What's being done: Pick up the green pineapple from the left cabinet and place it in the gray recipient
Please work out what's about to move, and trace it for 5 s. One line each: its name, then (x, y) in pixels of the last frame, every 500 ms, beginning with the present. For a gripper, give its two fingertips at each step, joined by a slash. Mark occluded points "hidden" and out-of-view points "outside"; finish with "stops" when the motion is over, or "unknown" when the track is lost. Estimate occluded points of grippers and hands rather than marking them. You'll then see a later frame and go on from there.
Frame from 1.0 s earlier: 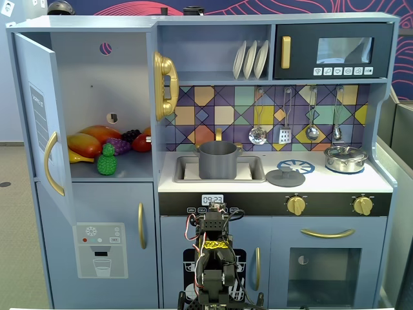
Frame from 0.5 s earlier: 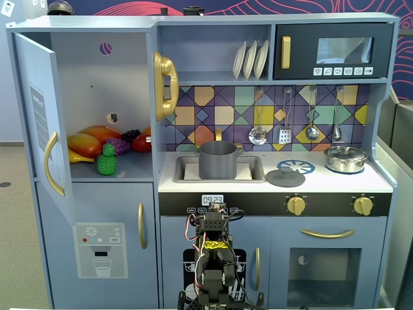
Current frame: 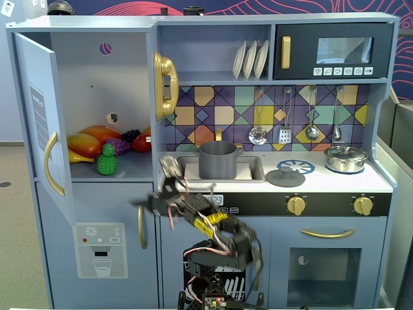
green toy pineapple: (107, 161) (107, 161) (107, 161) (107, 161) (106, 161) (111, 143) (168, 120) hidden hidden hidden hidden
black robot gripper: (129, 203)/(132, 201) (96, 178)/(100, 175) (96, 166)/(121, 162) (95, 165)/(119, 161) (94, 165)/(114, 161) (100, 149)/(118, 145) (157, 120)/(177, 119) (203, 122)/(222, 123) (210, 139)/(226, 139) (208, 152)/(223, 152) (210, 181)/(221, 181)

